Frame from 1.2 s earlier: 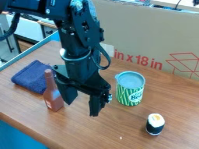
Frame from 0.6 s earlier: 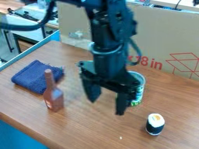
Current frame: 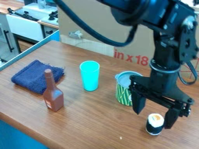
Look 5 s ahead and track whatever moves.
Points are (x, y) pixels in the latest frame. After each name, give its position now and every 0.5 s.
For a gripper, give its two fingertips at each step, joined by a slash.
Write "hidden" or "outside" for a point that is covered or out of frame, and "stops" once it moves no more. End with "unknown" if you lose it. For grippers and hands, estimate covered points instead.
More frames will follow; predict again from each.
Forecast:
toy sushi roll: (155, 124) (155, 124) (155, 124) (155, 124) (145, 117) (109, 113) (74, 113) (73, 121) (78, 128) (80, 128) (80, 128)
black robot gripper: (138, 114)/(167, 128) (146, 116)/(171, 130) (144, 120)/(167, 134) (145, 125)/(163, 135) (138, 121)/(154, 129) (102, 116)/(118, 123) (67, 116)/(82, 123) (68, 124)/(81, 131) (69, 130)/(83, 138) (66, 124)/(84, 134) (69, 110)/(88, 120)

